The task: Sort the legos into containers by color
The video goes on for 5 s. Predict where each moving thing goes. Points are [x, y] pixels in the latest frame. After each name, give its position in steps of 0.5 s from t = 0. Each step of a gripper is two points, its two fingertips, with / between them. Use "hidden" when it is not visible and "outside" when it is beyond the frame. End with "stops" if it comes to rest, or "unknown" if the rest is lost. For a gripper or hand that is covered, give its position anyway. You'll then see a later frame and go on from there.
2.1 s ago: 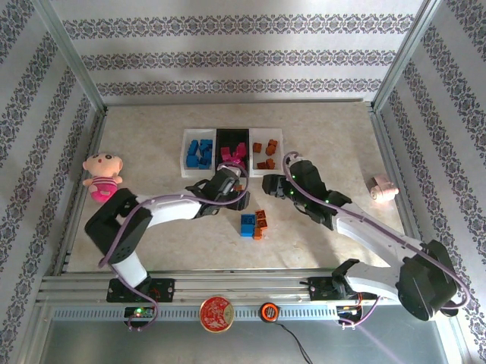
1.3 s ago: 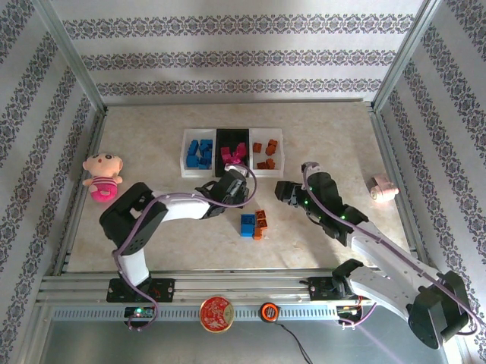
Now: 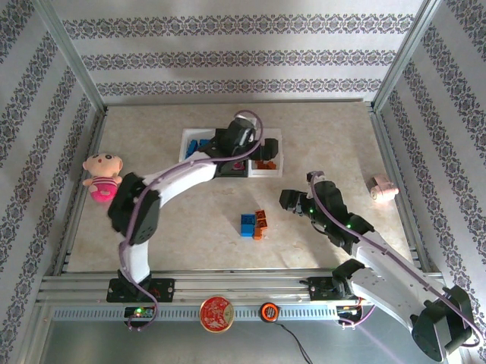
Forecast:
orange lego brick: [257, 234] [257, 234] hidden hidden hidden [264, 202] hidden [261, 153] stops
orange lego brick: [262, 224] [262, 224] [260, 223] [260, 223] [260, 222] [260, 222] [260, 222] [260, 222] hidden hidden [276, 227]
orange lego brick: [260, 215] [260, 215] [260, 215] [260, 214] [260, 213] [260, 212] [260, 212] [260, 212] hidden hidden [263, 204]
robot's left gripper: [249, 144]/[274, 146] [215, 191]/[239, 196] [198, 205]/[221, 208] [197, 206]/[220, 209] [196, 207]/[219, 210] [196, 204]/[220, 207] [197, 206]/[221, 209] [197, 207]/[221, 210] [201, 211]/[224, 215] stops
robot's right gripper: [283, 194]/[298, 197] [263, 217]/[279, 216] [254, 239]/[269, 235] [251, 238]/[263, 234] [257, 234]/[262, 232] [262, 173]/[266, 173] [255, 154]/[266, 155] [250, 161]/[267, 160] [253, 211]/[270, 207] [256, 225]/[272, 221] [267, 220]/[284, 218]

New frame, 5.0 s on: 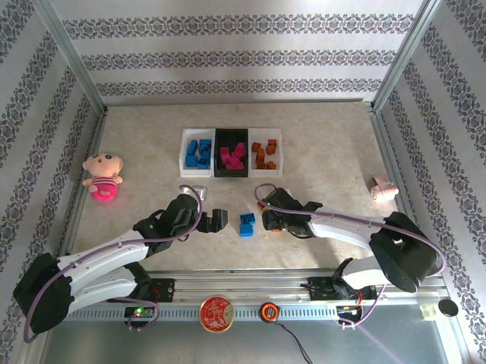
orange lego brick: [276, 227] hidden hidden hidden [259, 145] [259, 145] [259, 145] [259, 145] hidden hidden hidden
robot's left gripper: [202, 210]/[225, 214] [202, 211]/[226, 216] [204, 209]/[228, 214] [204, 208]/[227, 213] [203, 208]/[226, 212] [202, 209]/[226, 214] [203, 211]/[227, 216] [208, 211]/[231, 217] [218, 210]/[240, 217] [233, 215]/[254, 223] [235, 216]/[249, 222]
robot's right gripper: [268, 220]/[284, 218] [272, 228]/[283, 227] [263, 179]/[268, 179] [253, 144]/[264, 145] [251, 157]/[270, 156] [255, 201]/[272, 197] [259, 207]/[266, 205] [260, 162]/[267, 161] [252, 143]/[269, 144] [261, 171]/[280, 170] [266, 192]/[285, 190]

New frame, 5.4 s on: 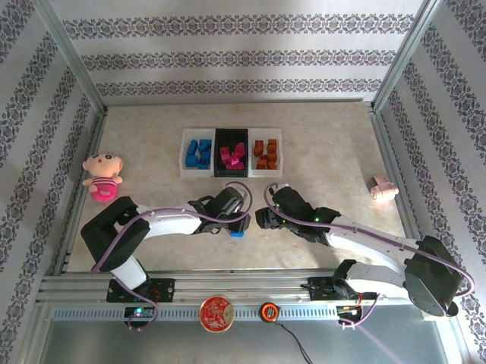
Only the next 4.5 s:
blue lego brick: [237, 231] [237, 231] [237, 231] hidden hidden hidden hidden [204, 158] stops
robot's left gripper: [235, 217]/[246, 221] [196, 169]/[207, 167] [188, 146]/[207, 139] [175, 162]/[196, 156] [159, 184]/[181, 176] [156, 190]/[178, 182] [158, 192]/[180, 183] [156, 166]/[182, 159] [140, 172]/[166, 171] [140, 172]/[166, 171]
robot's right gripper: [260, 214]/[278, 210] [258, 220]/[276, 216] [250, 226]/[269, 221] [225, 234]/[241, 226] [213, 220]/[220, 216] [186, 152]/[194, 150] [182, 132]/[204, 131] [232, 148]/[257, 145] [287, 149]/[313, 154] [313, 163]/[341, 165]

